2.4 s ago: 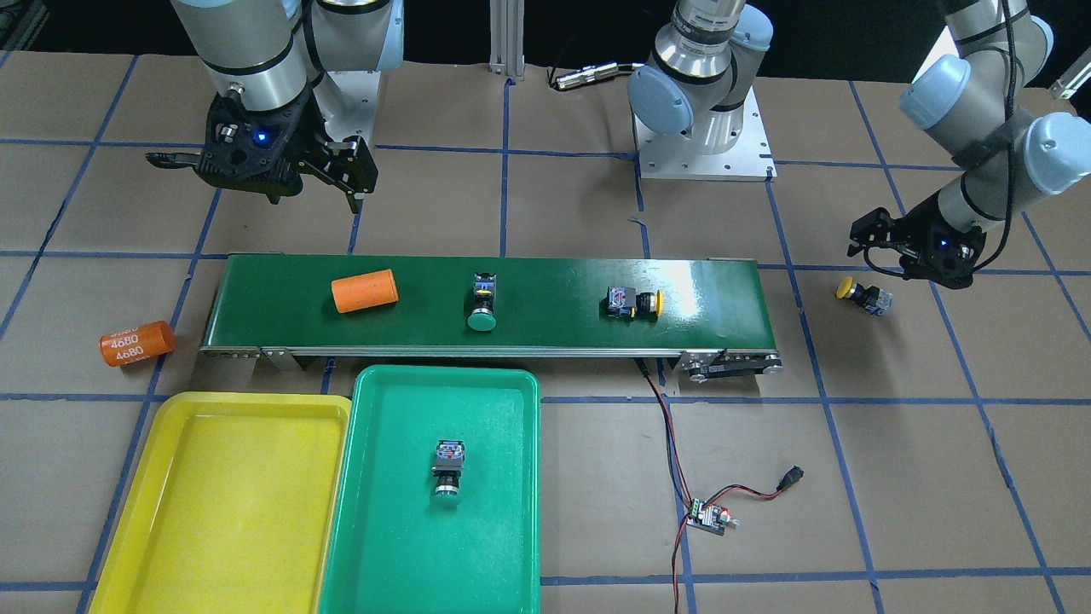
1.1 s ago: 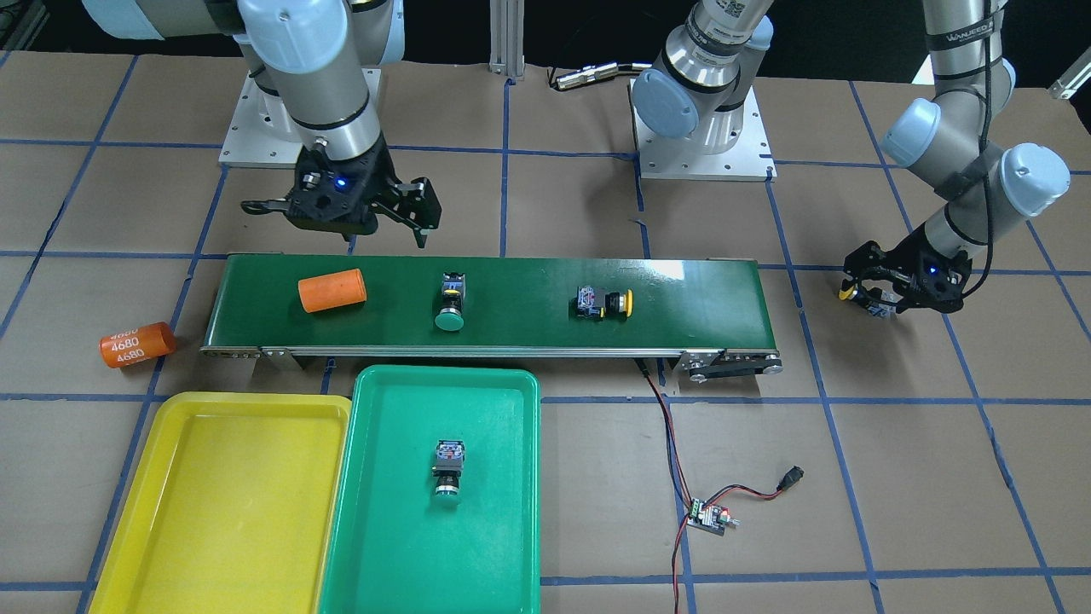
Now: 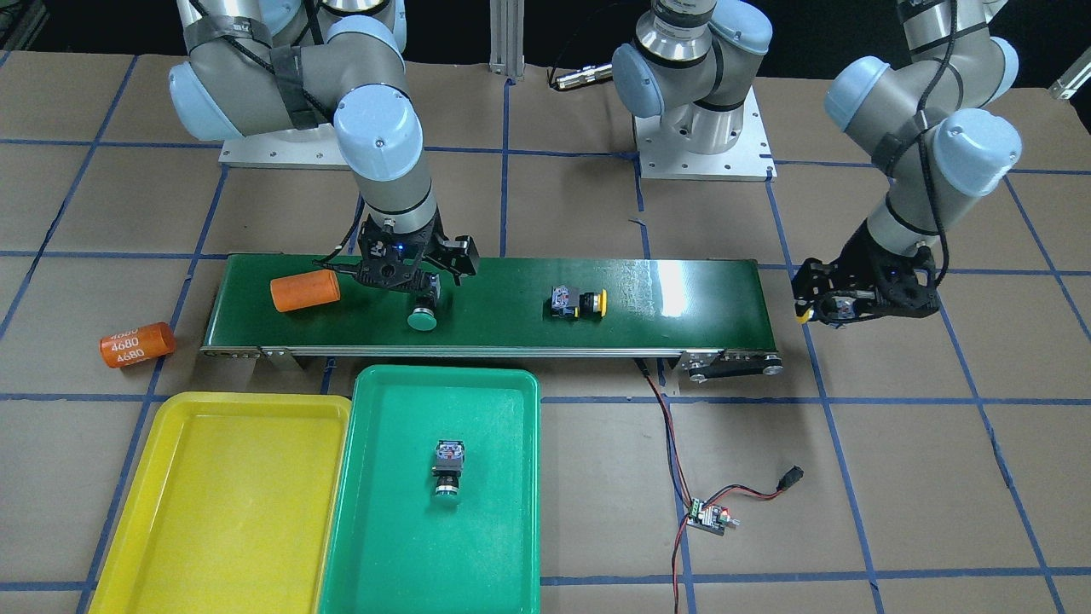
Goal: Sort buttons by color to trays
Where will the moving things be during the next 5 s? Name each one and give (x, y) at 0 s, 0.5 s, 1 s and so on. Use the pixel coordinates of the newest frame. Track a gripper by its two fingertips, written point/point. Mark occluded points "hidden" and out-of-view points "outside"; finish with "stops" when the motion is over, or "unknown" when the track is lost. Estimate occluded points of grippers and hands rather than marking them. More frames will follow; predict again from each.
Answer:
plain orange cylinder: (305, 290) (293, 290) (282, 290) hidden hidden hidden hidden (214, 293) (178, 308) (163, 301) (153, 292)
green push button: (425, 302) (415, 302) (414, 313) (411, 376) (408, 455) (415, 498) stops
yellow push button: (578, 304) (566, 304) (555, 302) (544, 302) (532, 302) (521, 302) (509, 302) (498, 302) (486, 302) (473, 302) (461, 302)
yellow push button: (827, 309) (728, 309) (684, 306) (667, 305) (656, 304) (645, 304) (633, 304) (621, 304) (608, 304) (597, 304) (586, 304)
robot's left gripper: (849, 316)/(802, 311) (745, 311)/(700, 312) (702, 302)/(654, 303) (717, 290)/(658, 291) (784, 220)/(711, 221) (790, 196)/(713, 195) (789, 188)/(711, 186) (791, 181)/(712, 179) (793, 185)/(714, 183) stops
robot's right gripper: (456, 277)/(398, 268) (438, 281)/(415, 277) (437, 287)/(416, 283) (413, 341)/(389, 336) (417, 447)/(394, 441) (410, 468)/(370, 456) (376, 396)/(316, 360) (352, 303)/(325, 248) (353, 277)/(336, 221) (363, 276)/(346, 222) (380, 290)/(365, 239)

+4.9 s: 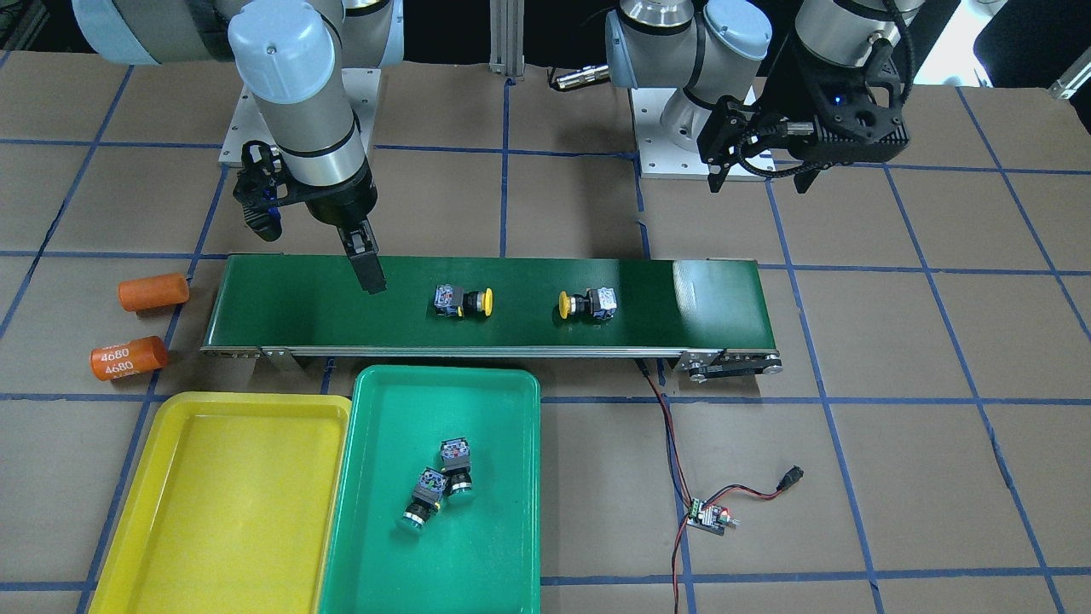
yellow push button: (464, 302) (450, 302) (438, 301) (425, 301) (411, 305) (391, 318) (334, 371) (275, 426) (242, 457) stops
yellow push button: (588, 304) (574, 304) (562, 304) (550, 304) (537, 304) (524, 304) (512, 304) (501, 304) (489, 304) (475, 304) (462, 304)
robot's left gripper: (794, 188)/(715, 186) (793, 189)/(715, 188) (794, 189)/(716, 188) (795, 188)/(717, 187) (795, 187)/(716, 186) (795, 186)/(716, 185) (795, 184)/(717, 183) (794, 181)/(716, 180) (789, 185)/(711, 183) (774, 184)/(698, 181) (763, 191)/(690, 187)
robot's right gripper: (377, 287)/(361, 236) (388, 300)/(374, 250) (413, 311)/(397, 262) (415, 315)/(398, 268) (409, 314)/(400, 285) (390, 330)/(381, 305) (283, 403)/(274, 376) (234, 457)/(225, 430) (213, 456)/(197, 401) (241, 336)/(217, 281) (287, 232)/(255, 183)

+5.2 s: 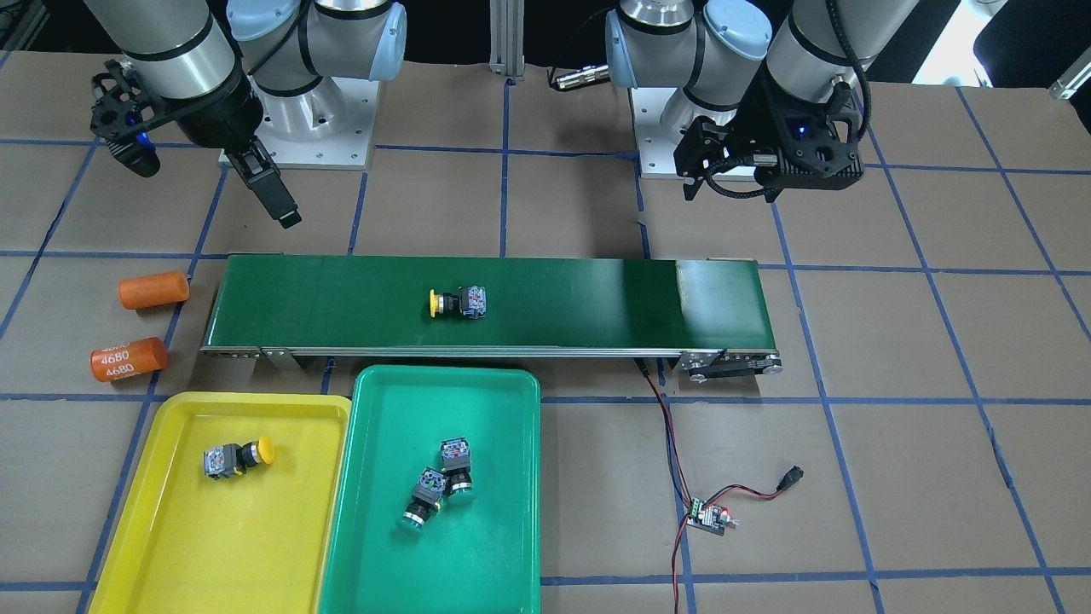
yellow push button: (457, 304) (445, 303) (433, 302) (420, 302) (408, 302) (397, 302) (387, 305) (361, 336) (323, 389) (286, 441) (262, 493)
robot's left gripper: (762, 197)/(690, 194) (768, 209)/(695, 210) (765, 217)/(694, 221) (772, 217)/(700, 222) (775, 216)/(702, 221) (777, 211)/(703, 216) (772, 218)/(699, 223) (766, 225)/(695, 229) (765, 233)/(693, 237) (768, 241)/(695, 244) (773, 240)/(699, 243)
robot's right gripper: (292, 222)/(262, 173) (314, 236)/(291, 187) (334, 273)/(317, 227) (363, 305)/(349, 257) (375, 328)/(363, 280) (381, 332)/(368, 284) (381, 334)/(368, 286) (364, 325)/(359, 307) (331, 337)/(324, 316) (274, 450)/(264, 428) (252, 507)/(233, 478)

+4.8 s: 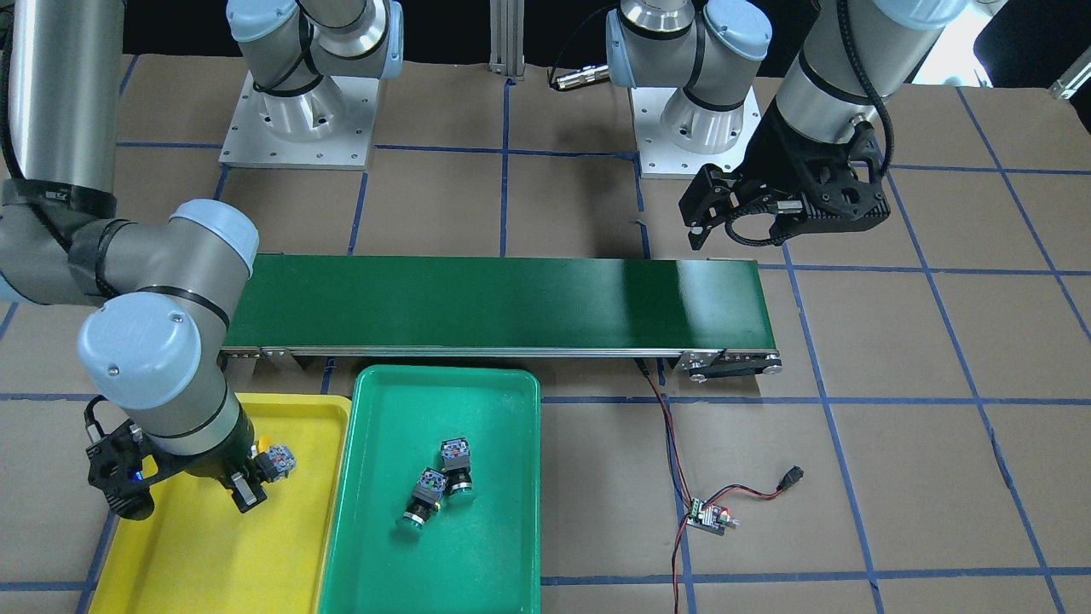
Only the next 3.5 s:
yellow push button: (266, 469) (261, 511) stops
robot's left gripper: (769, 240)/(695, 243) (775, 231)/(701, 235) (775, 228)/(699, 230) (785, 228)/(708, 232) (796, 207)/(717, 212) (797, 194)/(718, 199) (805, 203)/(725, 207) (800, 203)/(721, 206)
robot's right gripper: (254, 489)/(243, 468) (255, 500)/(215, 457) (247, 370)/(183, 330) (248, 205)/(163, 183) (289, 187)/(207, 172) (321, 191)/(240, 183) (296, 184)/(216, 173) (297, 182)/(217, 172)

